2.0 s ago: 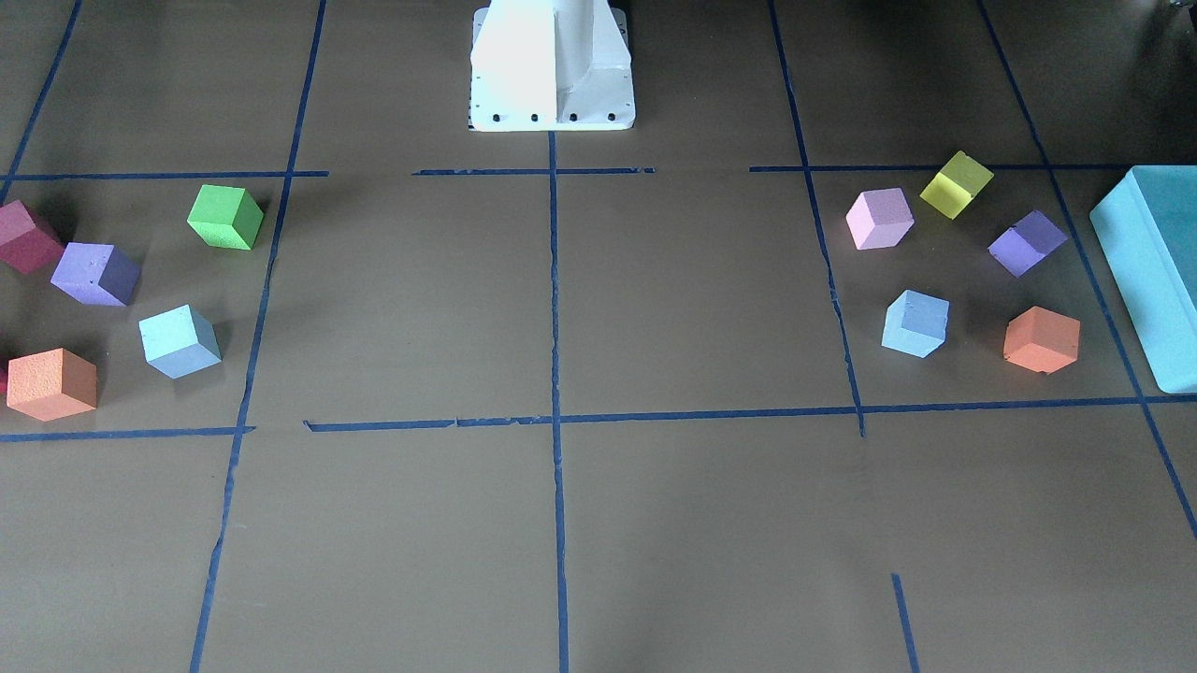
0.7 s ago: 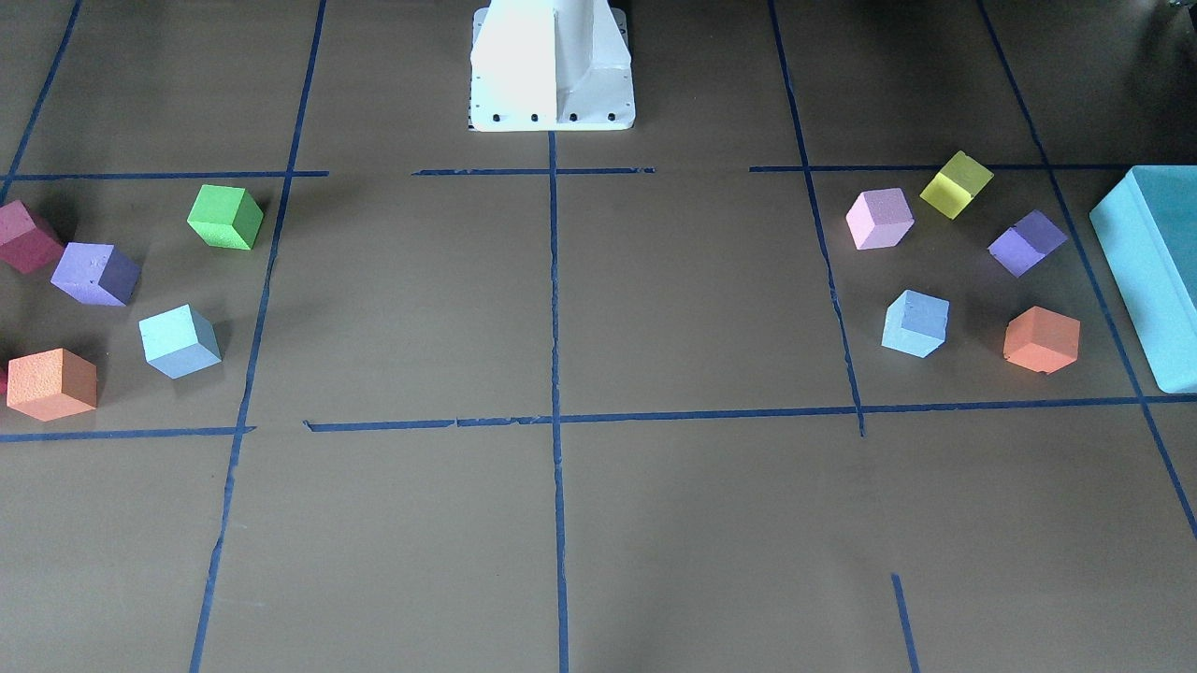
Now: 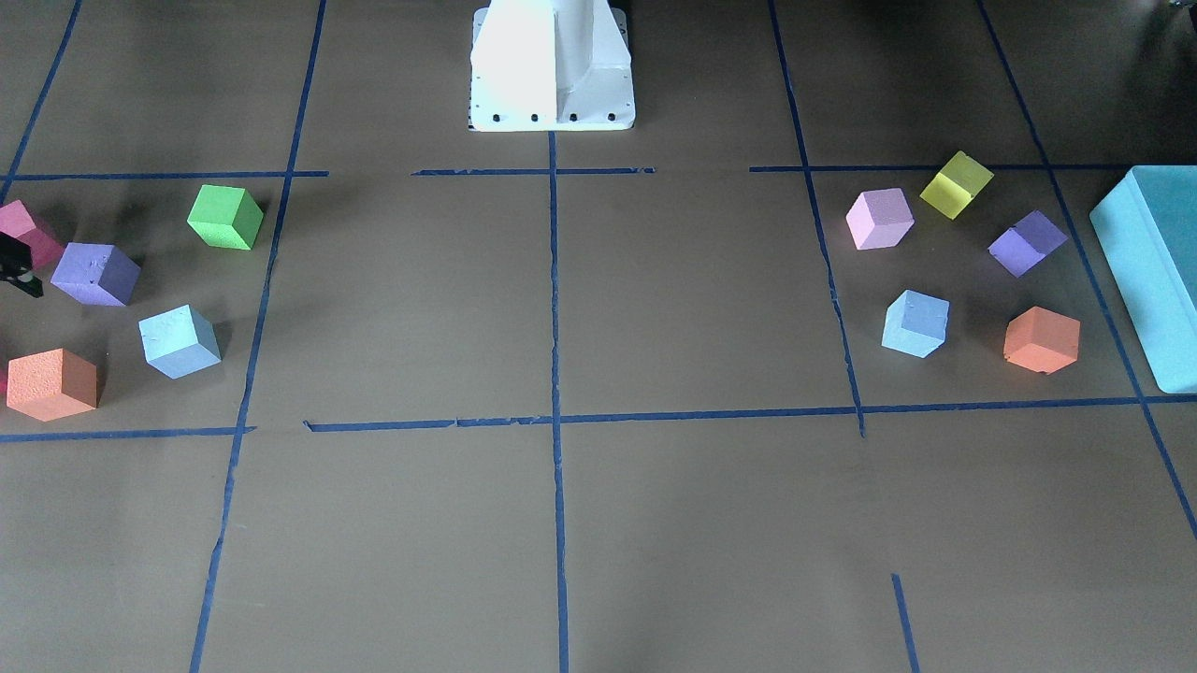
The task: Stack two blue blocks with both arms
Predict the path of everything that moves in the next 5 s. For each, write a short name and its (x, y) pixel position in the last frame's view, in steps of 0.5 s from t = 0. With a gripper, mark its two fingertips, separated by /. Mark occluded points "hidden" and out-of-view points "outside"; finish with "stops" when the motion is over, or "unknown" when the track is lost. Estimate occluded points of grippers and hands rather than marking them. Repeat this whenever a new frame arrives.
light blue block: (180, 342) (180, 342) (221, 341) (289, 339) (358, 337) (444, 331) (546, 321) (559, 318) stops
robot's left gripper: outside outside outside outside outside outside outside outside outside outside/(1191, 188) (1167, 253)/(1096, 230)
robot's right gripper: (85, 310)/(4, 338) (172, 330)/(100, 356) (204, 336)/(134, 359) (213, 339)/(158, 357) (301, 345)/(255, 359) (498, 332)/(453, 335) (573, 324)/(531, 322) (583, 319)/(541, 316) (581, 321)/(539, 319) (582, 319)/(532, 318) (528, 299)/(458, 299)

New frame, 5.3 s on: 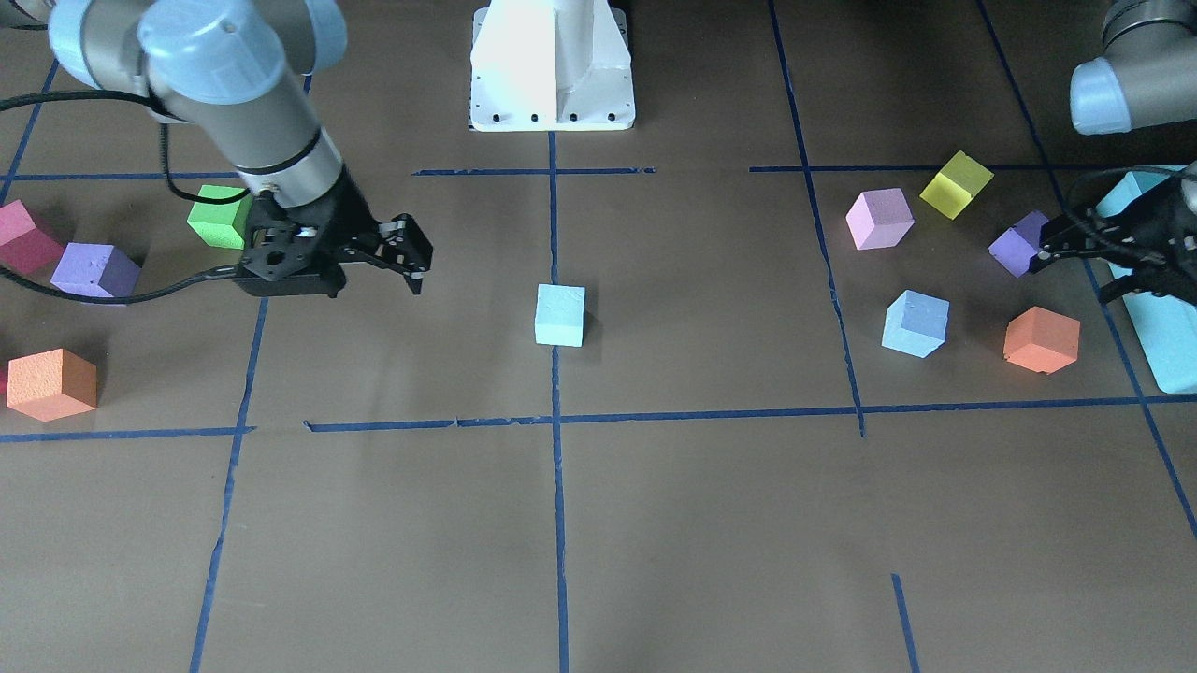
light blue block: (915, 323) (915, 323) (915, 323) (915, 323) (874, 320) (766, 312) (657, 304) (617, 301) (587, 299) (559, 297) (558, 295)
robot's left gripper: (1090, 298)/(1025, 271) (974, 327)/(913, 300) (951, 328)/(892, 302) (940, 334)/(884, 310) (901, 337)/(866, 324) (784, 319)/(747, 310) (661, 304)/(623, 297) (596, 306)/(559, 302) (577, 306)/(539, 303) stops
robot's right gripper: (423, 288)/(347, 292) (357, 291)/(281, 296) (360, 291)/(284, 296) (362, 290)/(287, 296) (356, 290)/(280, 295) (269, 290)/(188, 298) (140, 287)/(54, 302) (110, 285)/(24, 301) stops

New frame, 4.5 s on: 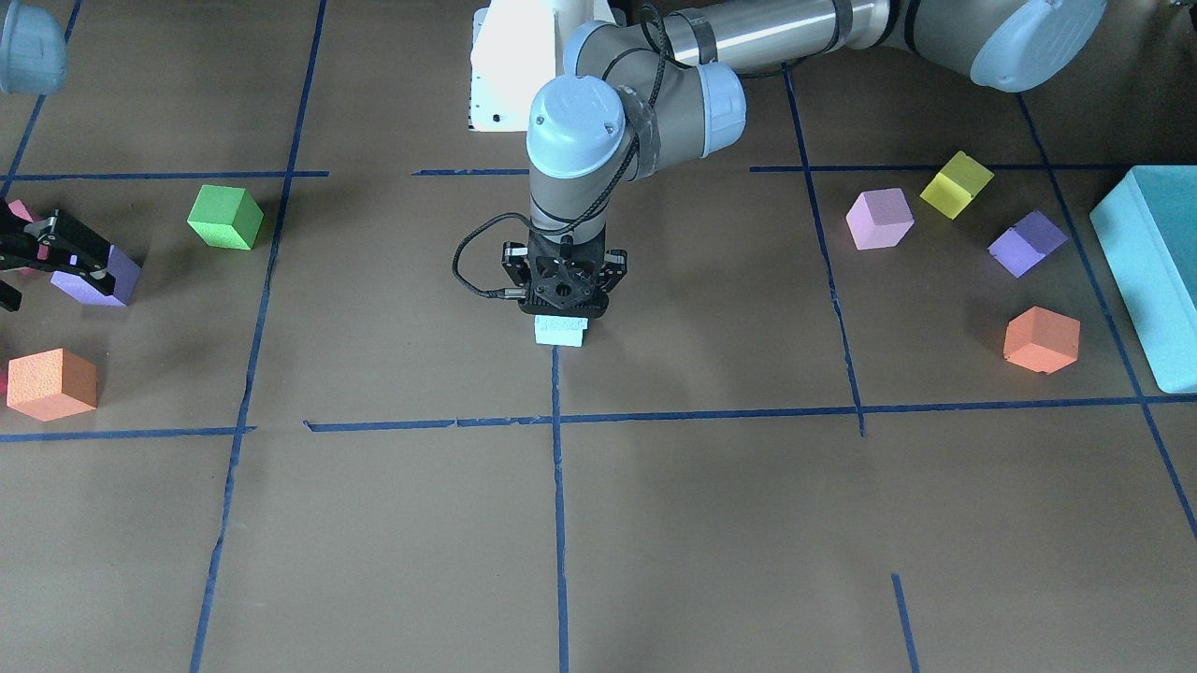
robot's left gripper: (576, 302)/(539, 300) (574, 299)/(536, 296) (571, 296)/(534, 293) (572, 295)/(534, 292) (587, 296)/(519, 289) (653, 227)/(577, 212) (842, 246)/(760, 237) (1111, 284)/(1027, 267) outside outside outside
robot's right gripper: (109, 288)/(23, 303) (109, 290)/(23, 305) (110, 290)/(24, 305) (109, 292)/(23, 306) (109, 295)/(23, 308) (107, 298)/(22, 312) (11, 314)/outside outside outside outside outside

